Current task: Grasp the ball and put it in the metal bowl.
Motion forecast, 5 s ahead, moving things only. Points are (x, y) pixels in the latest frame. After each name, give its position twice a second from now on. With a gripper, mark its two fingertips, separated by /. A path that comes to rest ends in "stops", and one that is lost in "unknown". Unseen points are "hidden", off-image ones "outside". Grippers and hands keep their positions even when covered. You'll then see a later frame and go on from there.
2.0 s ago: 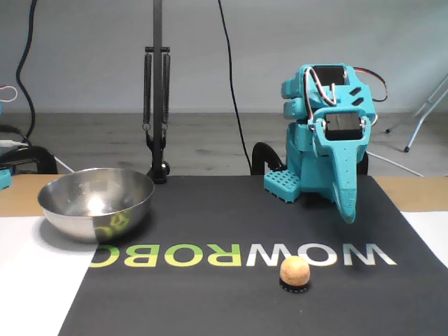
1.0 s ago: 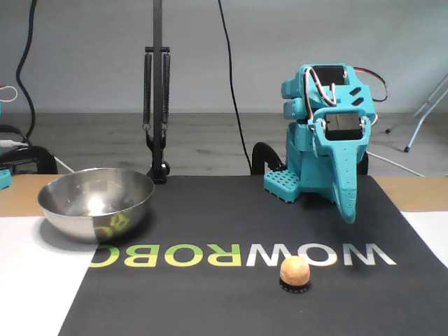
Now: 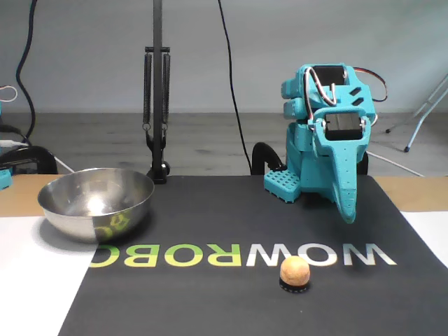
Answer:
gripper: (349, 218)/(349, 218) (360, 218)/(360, 218) (362, 218)/(362, 218) (362, 218)/(362, 218) (356, 216)/(356, 216) (352, 157)/(352, 157) (351, 150)/(351, 150) (341, 188)/(341, 188) (337, 209)/(337, 209) (337, 209)/(337, 209) (331, 210)/(331, 210)

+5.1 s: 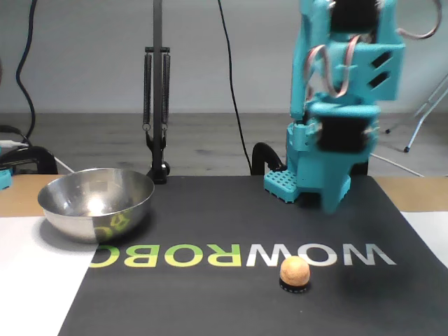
gripper: (330, 212)/(330, 212) (325, 235)/(325, 235) (316, 234)/(316, 234) (297, 233)/(297, 233) (288, 236)/(288, 236) (285, 236)/(285, 236) (286, 237)/(286, 237) (286, 237)/(286, 237) (286, 239)/(282, 246) stops

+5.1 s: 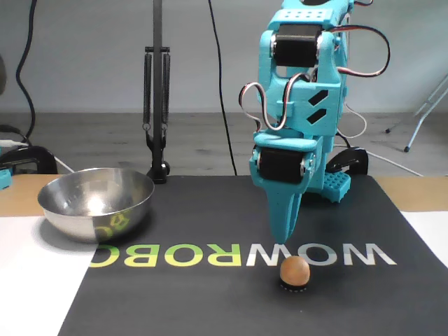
gripper: (286, 239)/(282, 247) (286, 239)/(282, 247) (286, 239)/(282, 247) (286, 239)/(282, 248) (287, 240)/(276, 260) (288, 241)/(277, 263) (293, 245)/(285, 268) (294, 254)/(285, 278) (294, 254)/(286, 278) stops

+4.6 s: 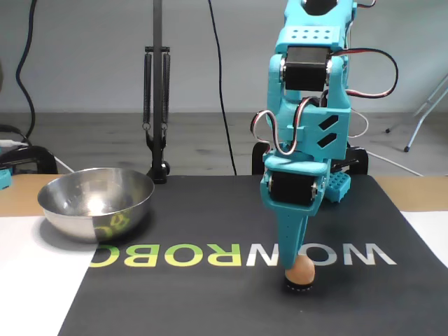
orange ball with black base: (300, 272) (300, 272) (300, 272) (302, 272) (302, 271) (302, 270) (302, 267) (298, 256) (295, 240) (288, 225) (256, 206)
gripper: (295, 254)/(287, 279) (295, 253)/(285, 286) (302, 254)/(294, 288) (300, 258)/(291, 295) (300, 258)/(291, 296) (300, 260)/(293, 288) (300, 259)/(293, 287) (298, 246)/(291, 274) (293, 231)/(284, 256) (293, 217)/(283, 239) (258, 195)/(236, 212)

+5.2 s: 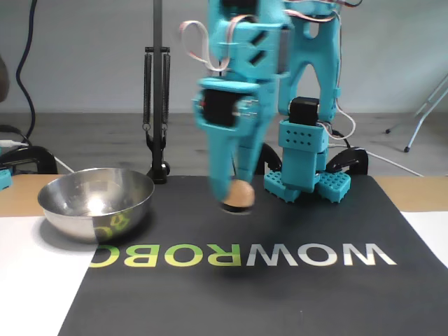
orange ball with black base: (238, 197) (196, 188) (148, 197) (129, 188) (124, 195) (117, 197) (109, 197) (109, 196) (109, 196) (107, 195) (111, 198)
gripper: (241, 192)/(214, 206) (206, 183)/(171, 194) (158, 194)/(117, 201) (135, 184)/(95, 188) (135, 191)/(96, 198) (120, 194)/(79, 200) (119, 193)/(79, 198) (118, 191)/(75, 197) (118, 191)/(75, 196) (115, 191)/(71, 195) (114, 190)/(59, 195)

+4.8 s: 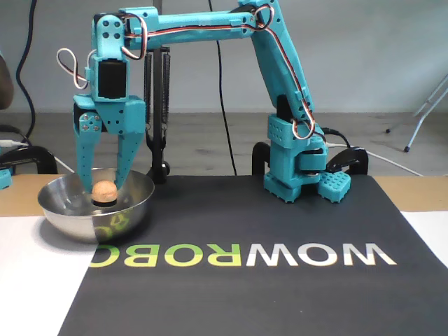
orange ball with black base: (104, 195) (120, 202) (117, 204) stops
gripper: (114, 191)/(70, 195) (114, 188)/(51, 194) (114, 191)/(70, 196) (119, 190)/(119, 190) (161, 182)/(161, 182) (250, 194)/(250, 194) (325, 196)/(325, 196) (341, 208)/(341, 208) (349, 199)/(349, 199) (354, 191)/(354, 191) (352, 195)/(352, 195)

